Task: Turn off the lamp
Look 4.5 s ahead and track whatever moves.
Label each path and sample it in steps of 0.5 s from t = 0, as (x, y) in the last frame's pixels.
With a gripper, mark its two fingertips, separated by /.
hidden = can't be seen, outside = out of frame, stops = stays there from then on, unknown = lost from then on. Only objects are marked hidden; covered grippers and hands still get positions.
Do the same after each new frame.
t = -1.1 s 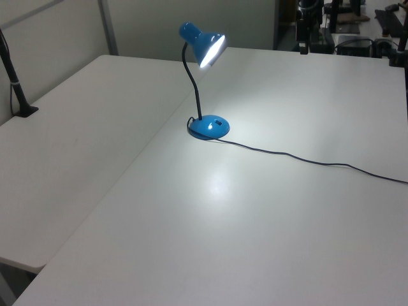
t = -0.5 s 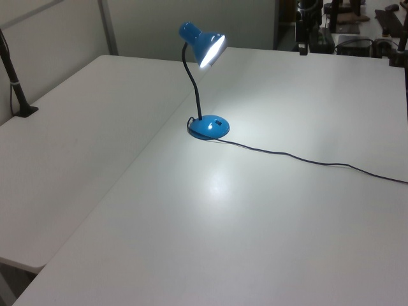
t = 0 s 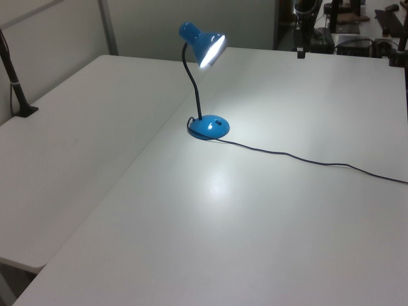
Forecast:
gripper: (307, 52)/(302, 59) (278, 65)/(278, 65) (239, 93)/(239, 93) (226, 110)/(226, 110) (220, 121)/(220, 121) (217, 124)/(217, 124) (218, 126)/(217, 126) (218, 118)/(218, 118) (258, 99)/(257, 101) (305, 58)/(296, 69)

